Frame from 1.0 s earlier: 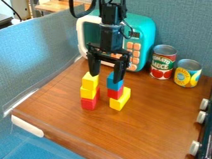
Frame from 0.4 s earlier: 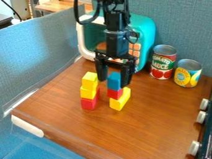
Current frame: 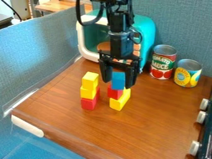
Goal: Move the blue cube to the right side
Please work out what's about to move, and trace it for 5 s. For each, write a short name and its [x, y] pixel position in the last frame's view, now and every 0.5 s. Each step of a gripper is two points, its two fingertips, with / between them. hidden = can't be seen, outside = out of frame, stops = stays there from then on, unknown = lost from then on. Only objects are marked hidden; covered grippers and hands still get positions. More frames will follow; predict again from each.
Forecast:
blue cube: [118, 81] [115, 80] [114, 80] [118, 80] [123, 83] [125, 90] [125, 105] [124, 121] [124, 137] stops
red cube: [115, 91] [115, 91] [114, 91] [117, 92] [120, 94] stops
black robot gripper: [107, 81]/[128, 88] [104, 83]/[124, 88] [106, 84]/[123, 88] [111, 84]/[127, 88] [116, 87]/[132, 92] [118, 94]/[134, 102] [117, 107]/[133, 117] [116, 121]/[131, 133] [114, 135]/[129, 149] [111, 103]/[131, 115] [109, 92]/[129, 102]

